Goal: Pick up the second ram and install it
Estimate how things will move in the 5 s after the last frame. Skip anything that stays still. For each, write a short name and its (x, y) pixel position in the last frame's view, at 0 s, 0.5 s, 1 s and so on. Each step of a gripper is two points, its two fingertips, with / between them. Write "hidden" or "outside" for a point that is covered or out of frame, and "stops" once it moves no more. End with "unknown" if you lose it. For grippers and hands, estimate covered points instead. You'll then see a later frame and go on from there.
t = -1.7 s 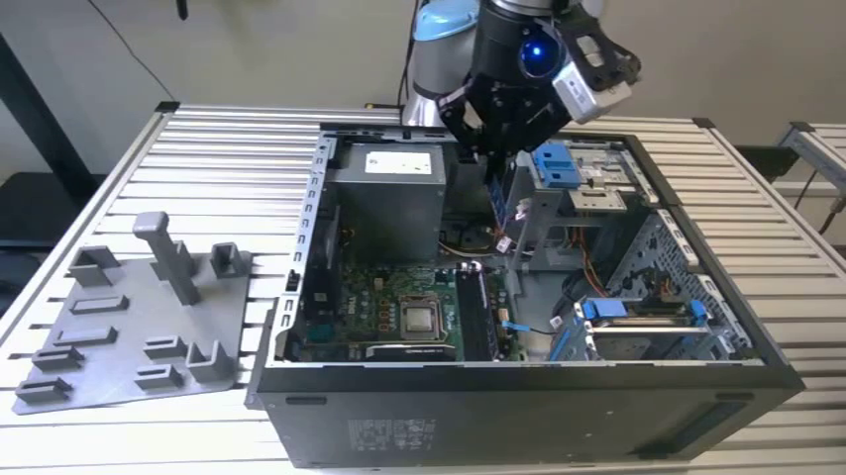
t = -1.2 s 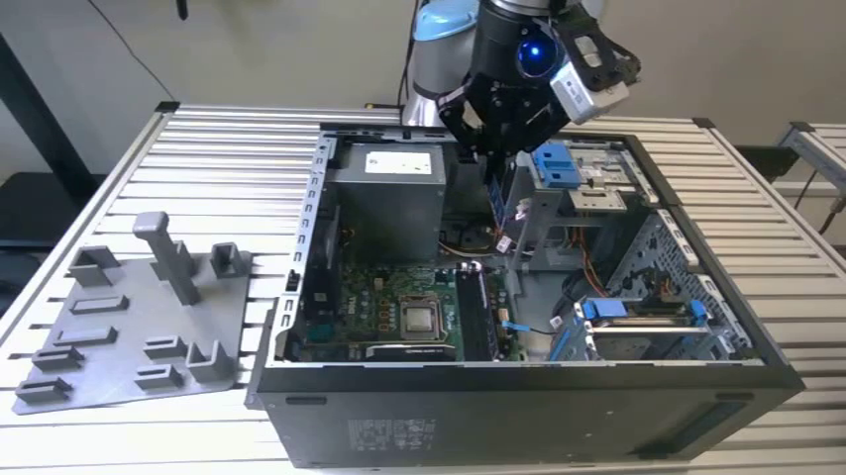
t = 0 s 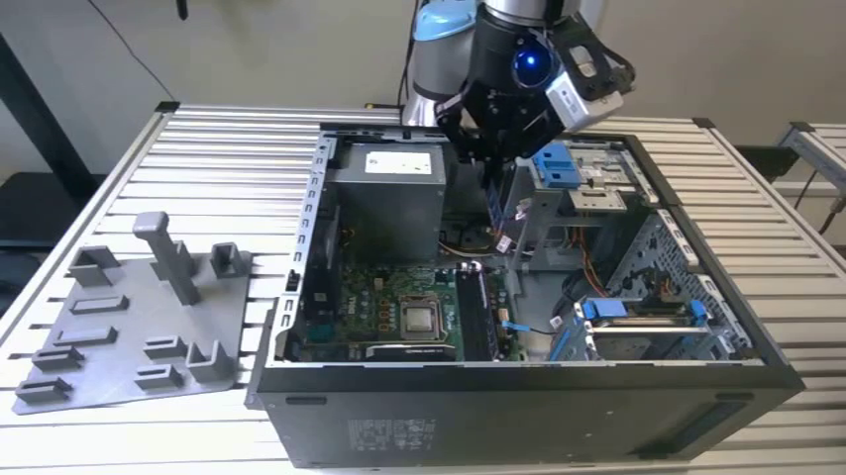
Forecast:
RAM stick: (492, 198) (490, 205) (488, 213) (485, 220) (483, 225) (482, 228) (482, 228) (482, 229) (479, 233) (476, 239) (475, 243)
gripper: (498, 154)/(493, 155) (496, 160)/(492, 160) (494, 166)/(490, 166) (493, 172)/(489, 173) (491, 178)/(487, 179) (491, 179)/(487, 179) (491, 179)/(487, 179) (491, 179)/(487, 179) (490, 181)/(485, 181) (487, 186)/(483, 187) (486, 191)/(482, 192)

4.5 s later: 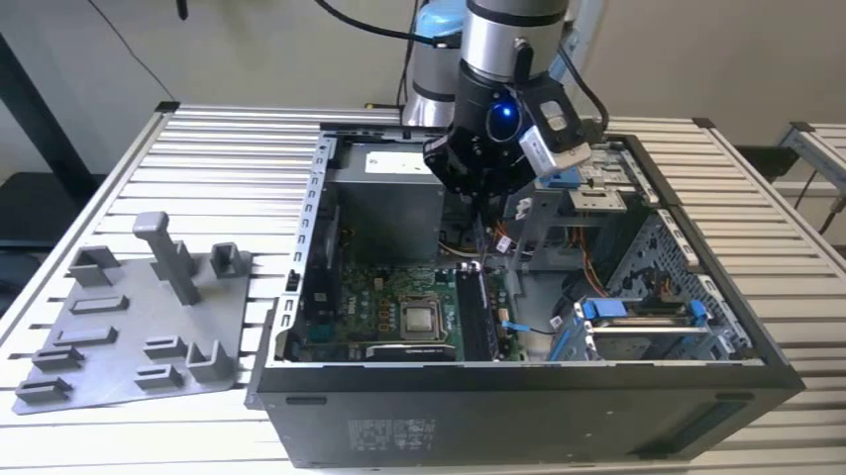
RAM stick: (476, 239) (475, 243) (474, 248) (473, 253) (472, 257) (470, 265) (468, 272) (467, 278) (467, 285) (464, 290) (461, 296)
gripper: (487, 186)/(483, 187) (486, 191)/(482, 192) (485, 196)/(481, 196) (485, 202)/(481, 202) (484, 207)/(480, 207) (481, 212)/(477, 212) (480, 219)/(476, 220) (480, 226)/(476, 226) (478, 231)/(474, 231) (476, 237)/(472, 237) (472, 242)/(468, 242)

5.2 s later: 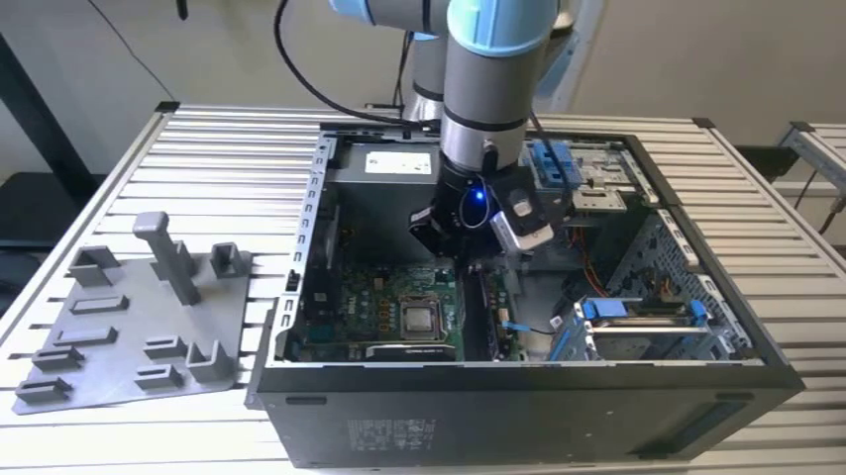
RAM stick: (460, 298) (461, 303) (463, 308) (466, 311) (470, 314) (472, 317) stops
gripper: (472, 245)/(468, 245) (473, 252)/(469, 252) (474, 259)/(470, 259) (475, 265)/(471, 265) (480, 267)/(476, 267) (481, 269)/(477, 269) stops

